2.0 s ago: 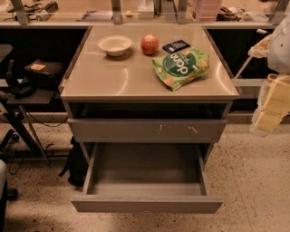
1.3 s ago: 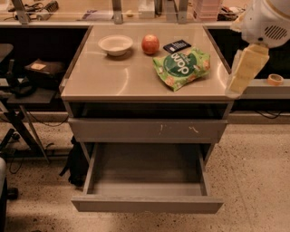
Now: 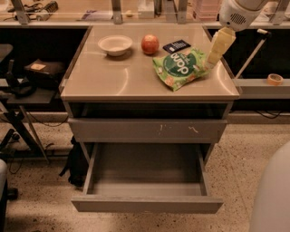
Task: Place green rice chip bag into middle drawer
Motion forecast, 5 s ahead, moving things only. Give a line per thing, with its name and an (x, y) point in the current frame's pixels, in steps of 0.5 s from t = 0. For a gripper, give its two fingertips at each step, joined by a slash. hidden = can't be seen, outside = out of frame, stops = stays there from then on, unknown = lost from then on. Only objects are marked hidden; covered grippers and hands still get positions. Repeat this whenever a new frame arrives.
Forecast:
green rice chip bag: (180, 67) (180, 67) (180, 67) (180, 67) (180, 67) (180, 67) (180, 67) (180, 68) (179, 68) (182, 68) (191, 65)
robot gripper: (208, 68)/(206, 59) (204, 71)/(198, 64) (198, 74)/(193, 65) (196, 73)/(191, 64) (189, 70)/(185, 60) (189, 71)/(185, 61) (185, 78)/(182, 66) (185, 78)/(182, 67) (184, 77)/(183, 69) (187, 73)/(187, 69) (198, 68)/(198, 64)

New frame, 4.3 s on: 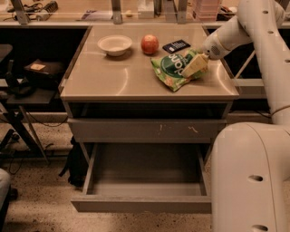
green rice chip bag: (179, 69) (188, 66) (197, 63) (208, 35) (200, 5) (203, 34) (205, 63) (209, 85) (209, 95) (207, 111) (203, 137)
robot gripper: (184, 75)/(184, 70) (194, 70)/(194, 65) (205, 65)/(205, 60) (221, 36)/(221, 32) (216, 0)/(216, 0) (216, 32)/(217, 29) (217, 65)/(218, 58) (219, 88)/(220, 80) (219, 97)/(220, 89) (217, 114)/(218, 106) (212, 140)/(213, 133)

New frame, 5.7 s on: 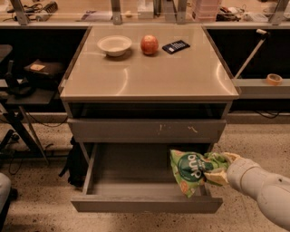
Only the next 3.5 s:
green rice chip bag: (197, 171) (192, 167) (182, 168) (174, 170) (172, 171) (167, 171) (164, 172) (164, 172)
robot gripper: (205, 175)/(207, 169) (199, 173)/(201, 166) (189, 173)/(190, 167) (180, 174)/(181, 168) (178, 175)/(179, 169) (171, 175)/(173, 169) (169, 175)/(170, 169) (169, 175)/(170, 169)

